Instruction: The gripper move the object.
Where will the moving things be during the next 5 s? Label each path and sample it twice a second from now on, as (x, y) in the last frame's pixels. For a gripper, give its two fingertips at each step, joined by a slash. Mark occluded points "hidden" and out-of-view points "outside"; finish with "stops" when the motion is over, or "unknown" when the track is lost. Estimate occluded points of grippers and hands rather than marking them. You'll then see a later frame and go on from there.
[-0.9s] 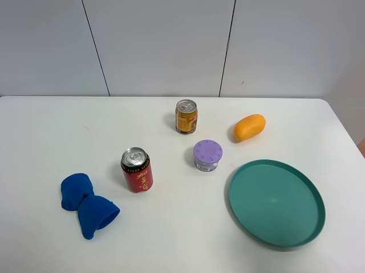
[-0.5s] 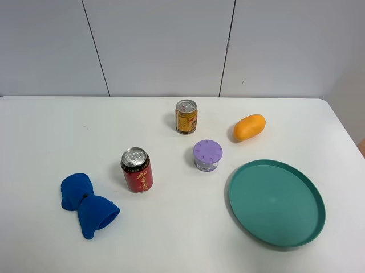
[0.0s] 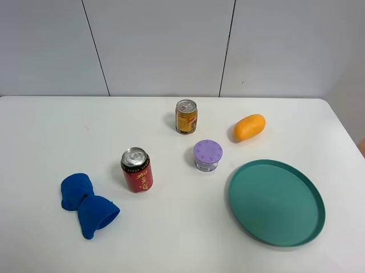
orange mango: (249, 127) (249, 127) (249, 127) (249, 127) (249, 127) (250, 128) (252, 129) (255, 79) (189, 48) (136, 91) (130, 120)
black gripper: outside (324, 2)/(321, 52) (285, 54)/(298, 90) (253, 95)/(278, 121) (240, 111)/(263, 134) (235, 120)/(257, 141) (238, 125)/(257, 141) (239, 77)/(263, 88) (174, 50)/(202, 53) (125, 103)/(147, 96) (122, 133)/(139, 123)

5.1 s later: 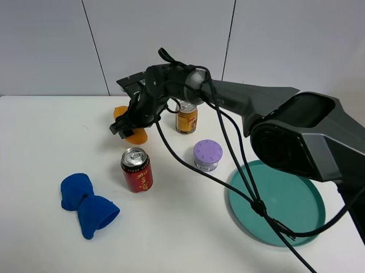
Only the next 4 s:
orange mango: (131, 125) (135, 135) stops
black gripper: (123, 138)/(140, 128) (126, 144)/(144, 133) (103, 49)/(143, 40) outside outside outside outside outside outside

